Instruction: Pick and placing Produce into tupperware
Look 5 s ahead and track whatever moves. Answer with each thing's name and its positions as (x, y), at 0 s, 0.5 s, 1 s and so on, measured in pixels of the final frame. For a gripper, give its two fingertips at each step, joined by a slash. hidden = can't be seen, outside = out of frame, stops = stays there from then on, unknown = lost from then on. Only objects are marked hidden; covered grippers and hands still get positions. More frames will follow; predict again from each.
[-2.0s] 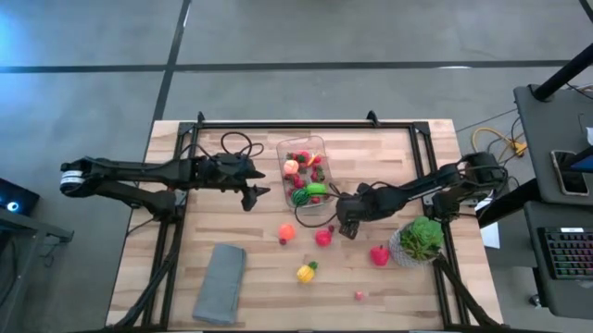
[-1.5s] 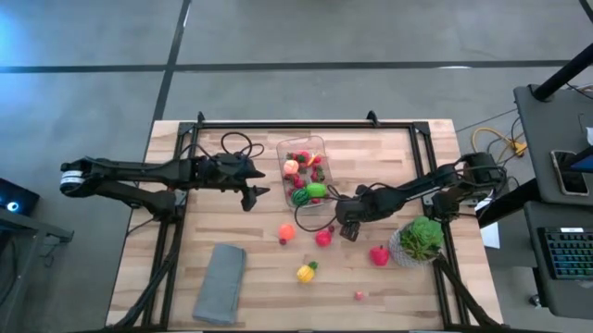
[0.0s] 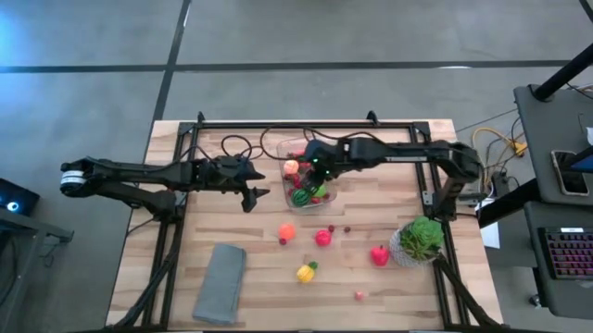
robot's left gripper: (265, 177)/(270, 190) (265, 178)/(269, 190) (266, 180)/(269, 192) (272, 211)/(274, 224) (285, 220)/(289, 234) (285, 224)/(289, 237) (282, 222)/(286, 235) (282, 217)/(289, 229) (283, 217)/(289, 232) (287, 221)/(288, 239) (289, 221)/(292, 238)
robot's right gripper: (308, 178)/(314, 172) (338, 212)/(345, 201) (362, 238)/(371, 228) (377, 245)/(387, 235) (386, 241)/(397, 232) (388, 235)/(399, 226) (380, 217)/(392, 209) (381, 199)/(393, 192) (381, 193)/(394, 187) stops

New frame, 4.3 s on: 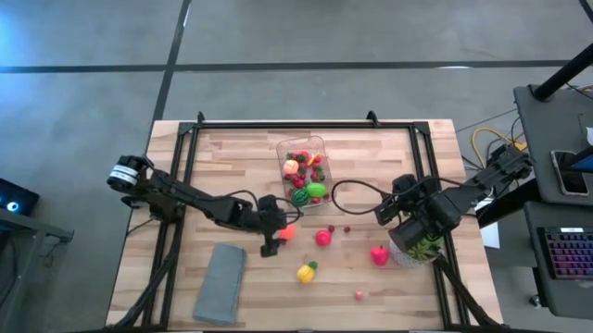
toy orange: (286, 231) (288, 233) (287, 233) (287, 233) (295, 222) (298, 186) (299, 167) (303, 168) (307, 170) (306, 172) (300, 179)
pale toy peach: (291, 166) (291, 166) (291, 166) (291, 166) (291, 166) hidden hidden hidden (291, 166) (288, 169) (282, 175)
robot's left gripper: (286, 220)/(287, 238) (288, 223)/(290, 241) (289, 222)/(291, 239) (287, 223)/(289, 237) (295, 217)/(298, 231) (301, 175)/(305, 189) (294, 160)/(301, 171) (297, 150)/(311, 162) (302, 181)/(310, 194) (292, 199)/(301, 209) (283, 207)/(292, 217)
robot's right gripper: (382, 193)/(394, 186) (384, 194)/(396, 188) (384, 194)/(397, 188) (385, 194)/(397, 187) (385, 194)/(397, 188) (385, 195)/(397, 189) (386, 199)/(399, 194) (387, 218)/(397, 208) (388, 240)/(389, 226) (374, 251)/(373, 238) (377, 256)/(374, 236)

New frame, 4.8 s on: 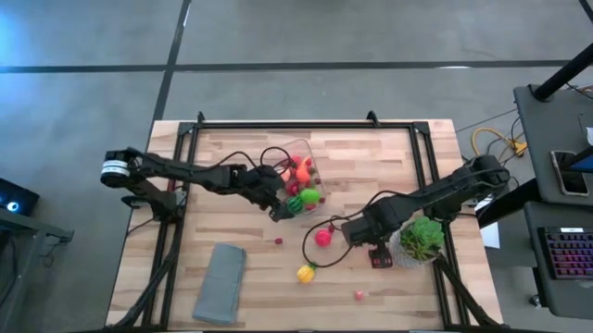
red toy pomegranate: (379, 255) (379, 253) (378, 254) (377, 255) hidden hidden hidden hidden hidden hidden (296, 187)
robot's left gripper: (284, 205)/(293, 216) (289, 199)/(293, 213) (286, 196)/(284, 215) (266, 194)/(264, 214) (261, 193)/(259, 213) (262, 193)/(260, 213) (262, 193)/(260, 213) (262, 193)/(260, 213) (262, 193)/(260, 213) (261, 193)/(260, 213) (253, 197)/(253, 215)
robot's right gripper: (375, 255)/(372, 238) (379, 255)/(377, 233) (382, 265)/(378, 243) (382, 262)/(378, 242) (378, 268)/(374, 248) (386, 264)/(384, 244) (385, 263)/(383, 243) (384, 262)/(383, 244) (377, 258)/(377, 239) (333, 209)/(336, 190) (301, 189)/(301, 170)

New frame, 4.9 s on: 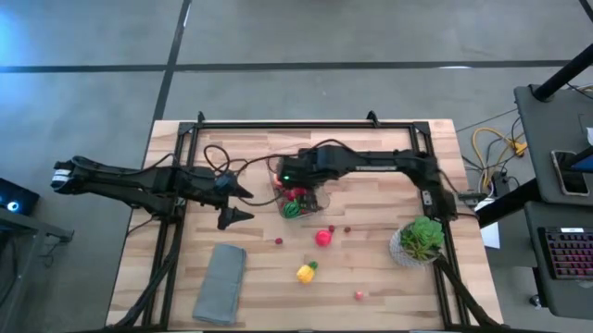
robot's left gripper: (253, 197)/(254, 215) (253, 197)/(253, 216) (255, 197)/(255, 215) (269, 198)/(270, 215) (266, 220)/(272, 232) (274, 226)/(275, 243) (280, 234)/(280, 247) (280, 234)/(281, 247) (280, 233)/(281, 245) (280, 239)/(280, 242) (289, 222)/(290, 225)
robot's right gripper: (302, 193)/(302, 174) (298, 180)/(300, 159) (298, 166)/(301, 141) (321, 141)/(336, 118) (330, 158)/(344, 135) (335, 178)/(345, 154) (351, 175)/(366, 153) (365, 176)/(381, 156) stops

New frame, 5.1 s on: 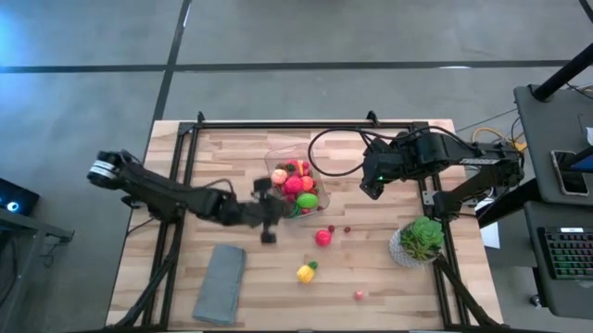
robot's left gripper: (290, 207)/(291, 211) (289, 178)/(294, 189) (274, 175)/(281, 190) (263, 184)/(270, 199) (261, 185)/(267, 201) (260, 186)/(266, 201) (259, 186)/(266, 202) (259, 187)/(265, 202) (260, 186)/(266, 201) (262, 188)/(268, 203) (268, 208)/(271, 224)
robot's right gripper: (366, 175)/(382, 155) (367, 179)/(382, 160) (358, 218)/(363, 196) (351, 231)/(355, 209) (345, 238)/(348, 217) (345, 237)/(348, 222) (346, 233)/(347, 225) (348, 233)/(349, 230) (324, 194)/(326, 190) (305, 199)/(310, 189) (348, 187)/(362, 173)

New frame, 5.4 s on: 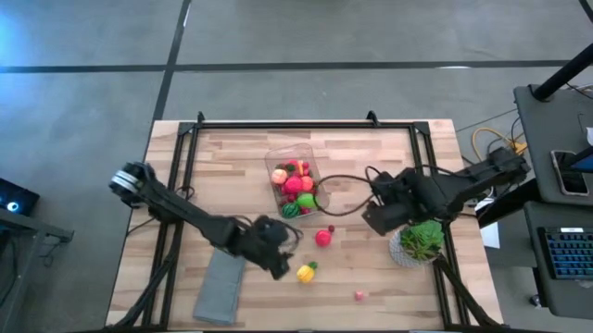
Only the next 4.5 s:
yellow toy pineapple: (307, 272) (307, 272) (307, 272) (307, 272) (307, 271) (308, 261) (310, 247) (310, 232) (306, 217) (301, 203)
robot's left gripper: (287, 239)/(293, 253) (302, 264)/(311, 278) (295, 265)/(312, 279) (294, 264)/(311, 278) (297, 267)/(313, 282) (301, 266)/(313, 277) (304, 268)/(313, 277) (302, 216)/(312, 225) (286, 170)/(300, 182) (286, 197)/(293, 217)
robot's right gripper: (369, 200)/(383, 186) (383, 209)/(398, 196) (388, 213)/(403, 200) (388, 213)/(403, 200) (388, 213)/(402, 200) (387, 213)/(402, 200) (387, 213)/(401, 200) (388, 211)/(404, 200) (386, 210)/(403, 198) (381, 242)/(386, 223)

